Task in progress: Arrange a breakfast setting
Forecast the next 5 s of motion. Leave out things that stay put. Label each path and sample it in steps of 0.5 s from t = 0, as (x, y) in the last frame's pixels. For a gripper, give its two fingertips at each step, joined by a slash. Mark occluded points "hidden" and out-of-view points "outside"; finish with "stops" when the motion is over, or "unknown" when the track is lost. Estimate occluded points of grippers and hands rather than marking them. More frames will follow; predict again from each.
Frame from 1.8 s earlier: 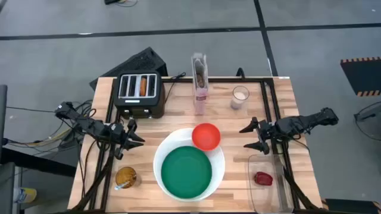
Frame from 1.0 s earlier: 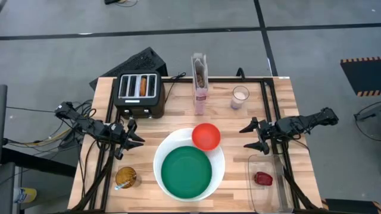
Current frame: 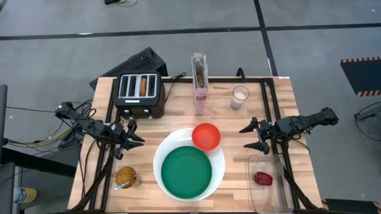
robot's left gripper: (144, 142)/(143, 144) (145, 135)/(144, 137) (140, 118)/(140, 120) (129, 97)/(132, 99) (129, 88)/(136, 91) (137, 83)/(144, 84) (141, 83)/(147, 84) (139, 83)/(146, 82) (139, 82)/(146, 82) (138, 85)/(145, 84) (140, 85)/(147, 85)

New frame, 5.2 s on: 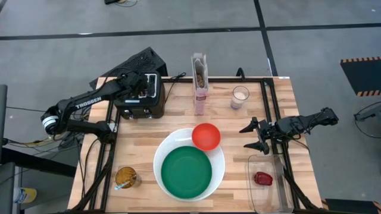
bagel half: (143, 87) (143, 87) (141, 86) (138, 84) (141, 84) (148, 98) (155, 112) (160, 122) (165, 133) (170, 143) (175, 152)
robot's left gripper: (141, 85)/(146, 85) (144, 86)/(144, 86) (141, 85)/(141, 85) (135, 82)/(135, 81) (138, 83)/(139, 83) (147, 96)/(147, 96) (150, 113)/(150, 113) (157, 125)/(157, 125) (163, 134)/(163, 135) (168, 145)/(168, 145) (173, 154)/(173, 154)

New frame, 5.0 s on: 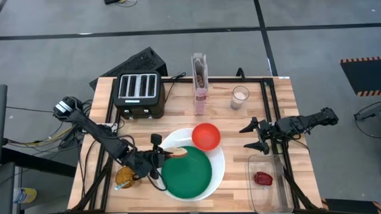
bagel half: (175, 152) (178, 154) (181, 155) (182, 157) (183, 158) (183, 159) (183, 160) stops
robot's left gripper: (173, 154)/(173, 154) (178, 160)/(178, 160) (180, 159)/(180, 160) (181, 158)/(181, 159) (181, 160)/(181, 161) (181, 161)/(181, 163) (181, 161)/(181, 167) (183, 161)/(181, 169) (184, 158)/(183, 166) (180, 132)/(182, 141) (157, 125)/(158, 134)

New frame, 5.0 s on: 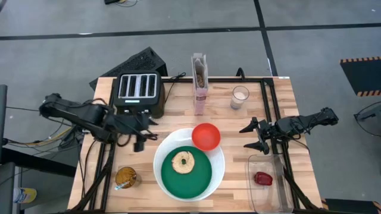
robot's left gripper: (157, 125)/(158, 134) (136, 147)/(133, 155) (123, 166)/(119, 175) (118, 179)/(114, 187) (117, 184)/(113, 193) (121, 184)/(117, 193) (122, 183)/(118, 191) (122, 185)/(121, 188) (124, 184)/(123, 186) (122, 181)/(122, 183) (119, 179)/(118, 181)

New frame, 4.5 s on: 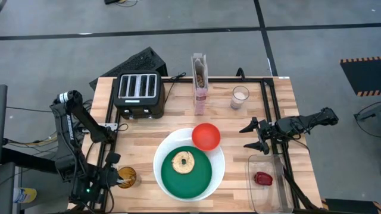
spoon with light blue handle: (124, 181) (121, 179) (118, 178) (115, 172) (130, 155) (150, 139) (162, 134) (167, 136) (170, 138) (171, 141) (170, 144)
robot's left gripper: (122, 181)/(122, 183) (119, 179)/(118, 181) (112, 179)/(112, 181) (110, 170)/(109, 172) (122, 155)/(121, 157) (140, 146)/(140, 148) (156, 141)/(156, 143) (163, 141)/(163, 142) (167, 143)/(166, 144) (169, 146)/(169, 147) (167, 149)/(166, 150)

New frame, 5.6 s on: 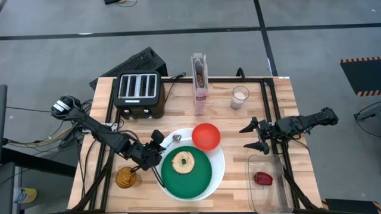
robot's left gripper: (165, 150)/(164, 151) (164, 152)/(163, 153) (164, 153)/(163, 155) (164, 152)/(163, 154) (163, 154)/(161, 156) (162, 156)/(160, 158) (161, 157)/(158, 162) (161, 157)/(158, 162) (165, 150)/(163, 155) (156, 140)/(154, 146) (140, 132)/(138, 138)

